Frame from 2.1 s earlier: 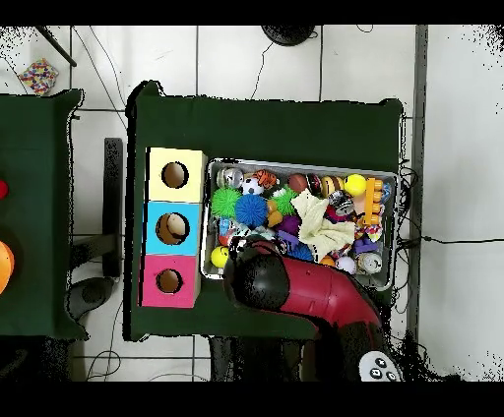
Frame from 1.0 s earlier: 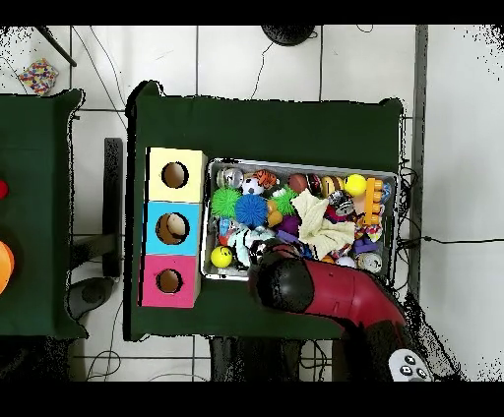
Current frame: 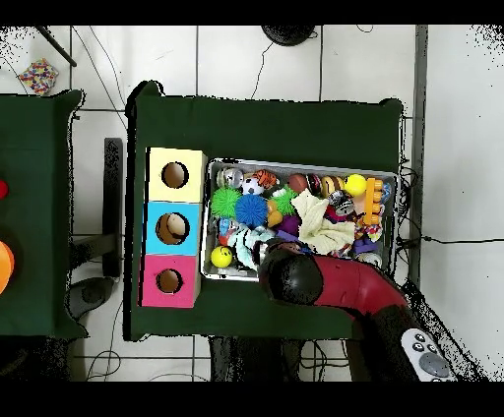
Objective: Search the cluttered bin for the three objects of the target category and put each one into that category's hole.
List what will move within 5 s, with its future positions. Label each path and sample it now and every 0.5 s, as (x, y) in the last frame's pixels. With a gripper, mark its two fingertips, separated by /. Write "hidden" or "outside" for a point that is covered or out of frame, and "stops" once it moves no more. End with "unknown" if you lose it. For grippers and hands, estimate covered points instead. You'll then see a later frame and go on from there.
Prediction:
gripper: (265, 243)/(281, 242) (264, 233)/(280, 232) (260, 218)/(277, 216) (260, 204)/(277, 201) (272, 191)/(289, 189) (278, 190)/(296, 188) (271, 191)/(288, 189) (277, 189)/(294, 187) (288, 182)/(305, 179) (301, 173)/(319, 170) (314, 175)/(331, 171)

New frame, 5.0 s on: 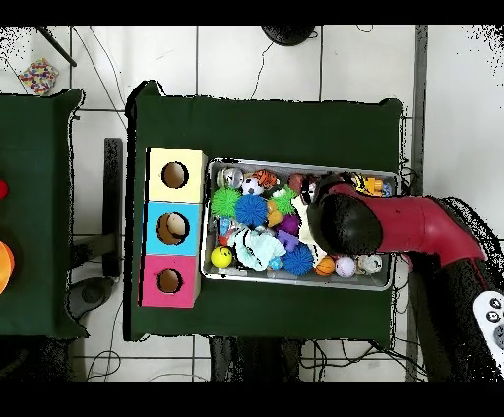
gripper: (308, 173)/(326, 169) (322, 180)/(339, 177) (320, 184)/(337, 181) (317, 183)/(333, 181) (314, 182)/(331, 179) (306, 182)/(322, 179) (302, 185)/(318, 182) (292, 194)/(308, 190) (295, 198)/(310, 193) (308, 203)/(323, 199) (300, 207)/(315, 204)

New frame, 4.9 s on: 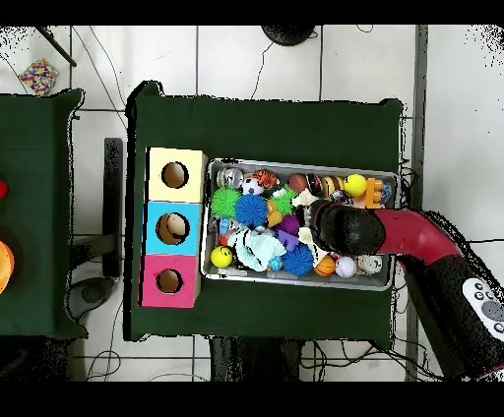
gripper: (301, 206)/(316, 204) (281, 217)/(296, 214) (260, 232)/(275, 227) (245, 230)/(259, 223) (214, 250)/(227, 240) (198, 263)/(208, 249) (201, 258)/(208, 242) (205, 251)/(209, 234) (204, 245)/(207, 228) (210, 236)/(212, 219) (217, 238)/(220, 222)

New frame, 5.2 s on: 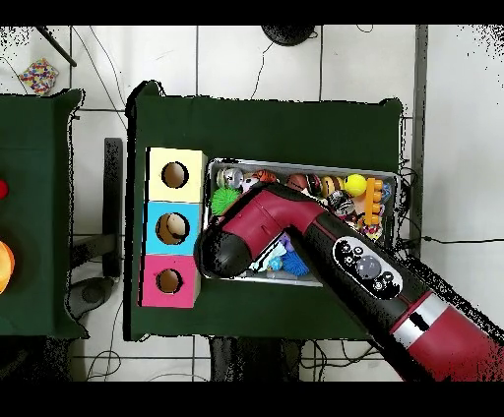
gripper: (218, 242)/(220, 227) (217, 243)/(219, 227) (216, 237)/(218, 222) (215, 235)/(217, 219) (214, 232)/(216, 217) (219, 231)/(220, 216) (224, 231)/(225, 216) (220, 231)/(221, 217) (215, 237)/(215, 222) stops

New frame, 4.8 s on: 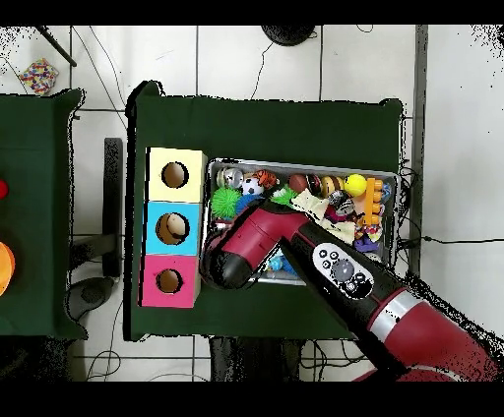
small blue patterned cloth: hidden hidden hidden hidden hidden hidden hidden hidden (225, 233) (221, 242) (209, 256)
gripper: (217, 239)/(217, 225) (215, 233)/(215, 219) (215, 232)/(214, 218) (217, 234)/(216, 220) (218, 237)/(218, 223) (217, 237)/(217, 223) (218, 229)/(218, 228) (220, 228)/(220, 227) (227, 228)/(228, 227) (229, 242)/(229, 241) (209, 252)/(210, 251)

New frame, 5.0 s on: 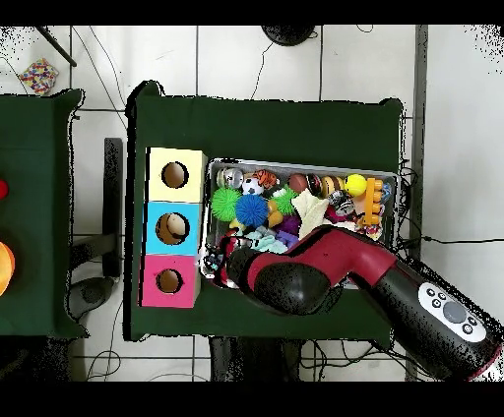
small blue patterned cloth: (209, 256) (184, 254) (165, 256) (153, 250) (146, 240) (143, 225) (142, 217) (138, 215) (133, 216) (141, 217) (146, 217)
gripper: (209, 252)/(210, 251) (191, 252)/(191, 250) (169, 254)/(169, 253) (157, 248)/(157, 247) (154, 241)/(154, 240) (155, 225)/(155, 224) (156, 220)/(157, 219) (154, 216)/(154, 215) (150, 218)/(150, 217) (151, 220)/(151, 219) (156, 220)/(156, 220)

